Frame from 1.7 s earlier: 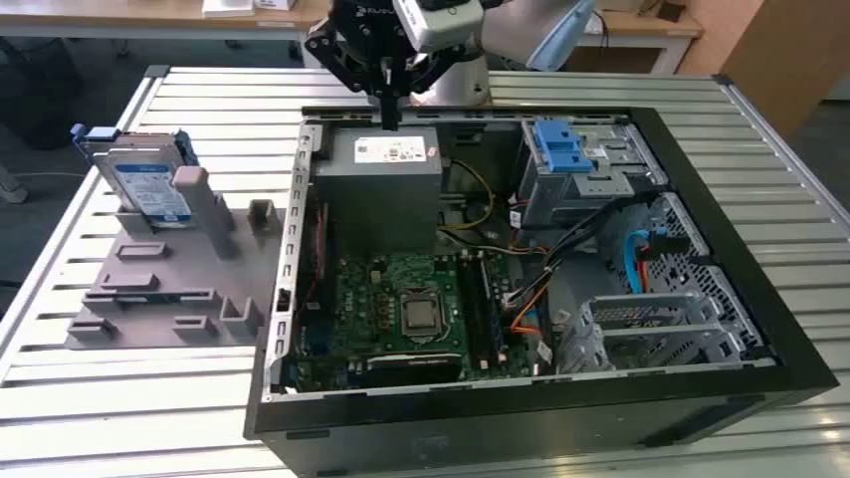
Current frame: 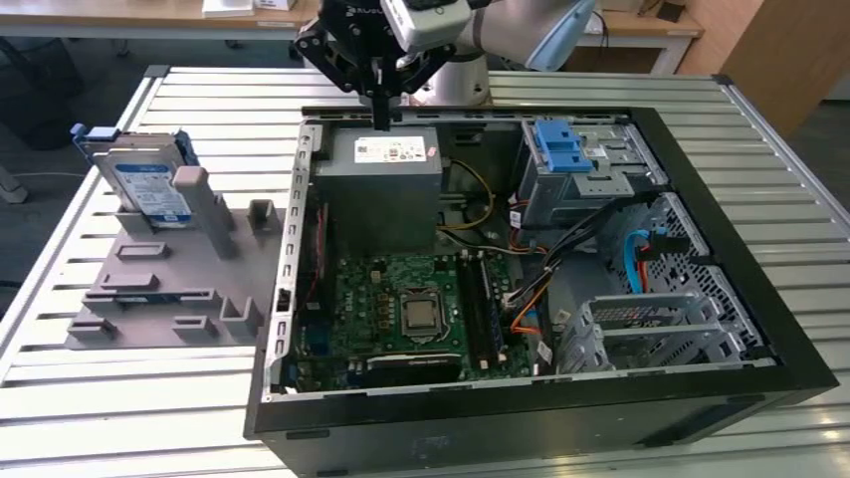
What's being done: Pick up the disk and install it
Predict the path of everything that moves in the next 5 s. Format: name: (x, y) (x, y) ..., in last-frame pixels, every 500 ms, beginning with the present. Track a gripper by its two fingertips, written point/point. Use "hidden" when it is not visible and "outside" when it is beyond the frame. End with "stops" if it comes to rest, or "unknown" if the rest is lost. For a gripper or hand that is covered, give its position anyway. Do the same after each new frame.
gripper: (386, 127)/(386, 127) (386, 127)/(385, 127) (380, 127)/(380, 127) (373, 126)/(373, 126) (364, 124)/(363, 124) (356, 123)/(356, 123) (349, 123)/(349, 123) (343, 122)/(343, 122) (338, 122)/(337, 122) (332, 121)/(332, 121) (326, 120)/(326, 120)

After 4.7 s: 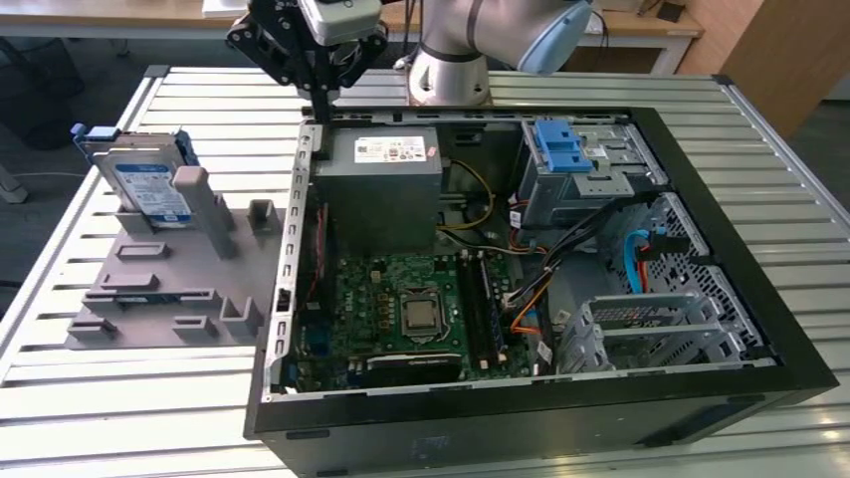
gripper: (330, 121)/(329, 121) (324, 120)/(324, 120) (318, 118)/(317, 118) (316, 118)/(315, 118) (316, 118)/(315, 118) (315, 117)/(314, 117) (314, 115)/(313, 115) (312, 114)/(311, 114) (310, 113)/(309, 113) stops

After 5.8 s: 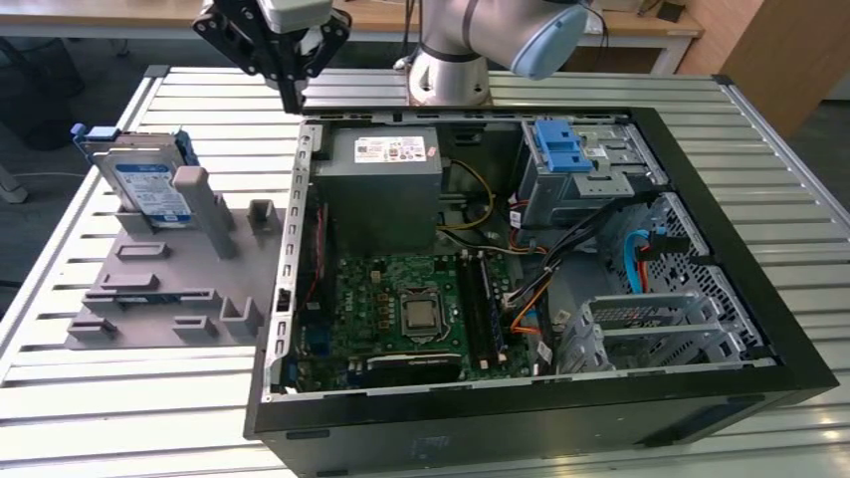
gripper: (299, 111)/(298, 111) (293, 110)/(292, 110) (285, 110)/(285, 110) (278, 109)/(278, 109) (272, 108)/(271, 108) (266, 108)/(265, 108) (261, 107)/(260, 107) (256, 107)/(256, 107) (252, 106)/(251, 106) (247, 106)/(246, 106) (241, 105)/(240, 105)

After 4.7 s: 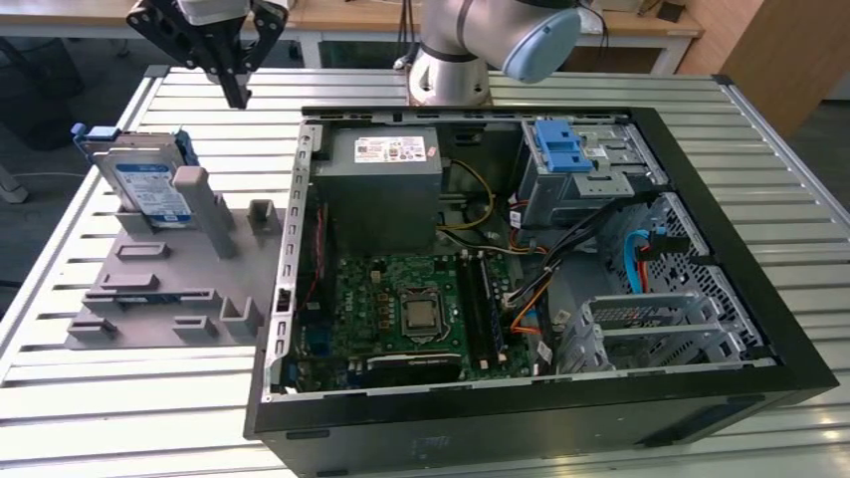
gripper: (244, 105)/(244, 105) (238, 104)/(238, 104) (232, 103)/(231, 103) (225, 103)/(224, 103) (218, 102)/(217, 102) (211, 102)/(210, 102) (210, 102)/(209, 102) (208, 102)/(207, 102) (200, 101)/(199, 101) stops

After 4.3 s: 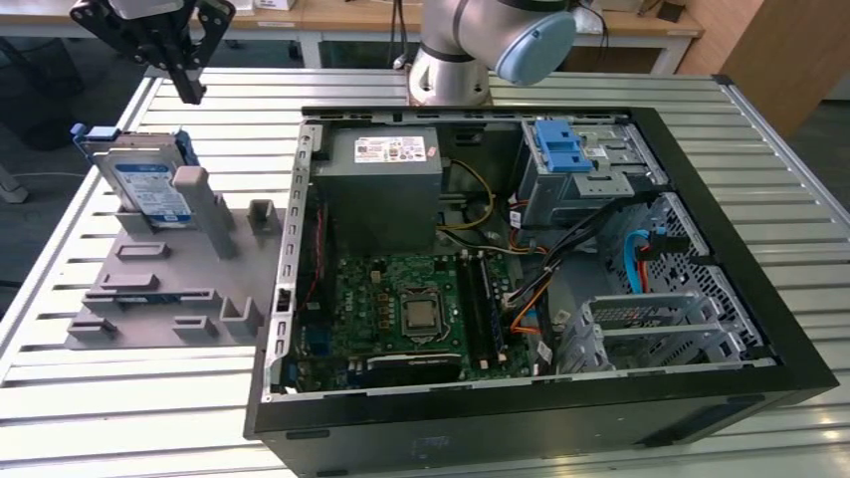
gripper: (198, 101)/(198, 101) (198, 101)/(197, 101) (186, 101)/(185, 101) (172, 101)/(171, 101) (162, 101)/(162, 101) (155, 102)/(154, 102) (147, 102)/(146, 102) (140, 101)/(139, 101) (131, 101)/(131, 101) (123, 100)/(122, 100) (113, 100)/(113, 100)

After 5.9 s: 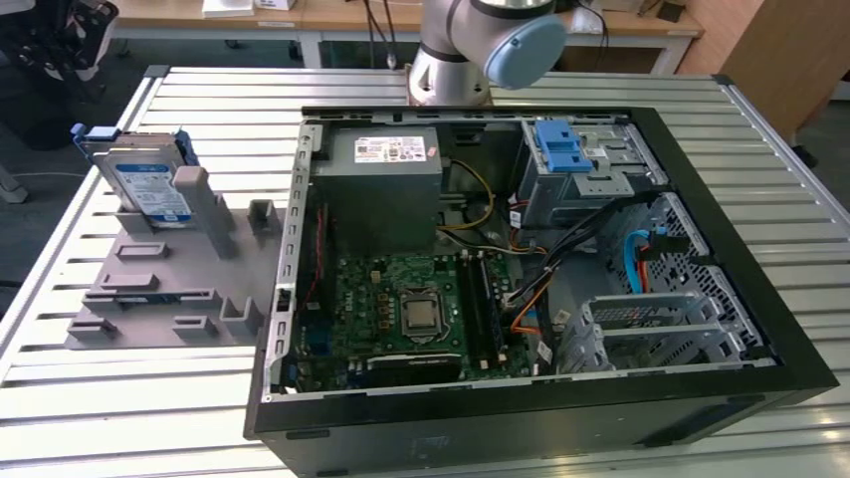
gripper: (97, 101)/(96, 101) (90, 101)/(89, 101) (83, 101)/(83, 101) stops

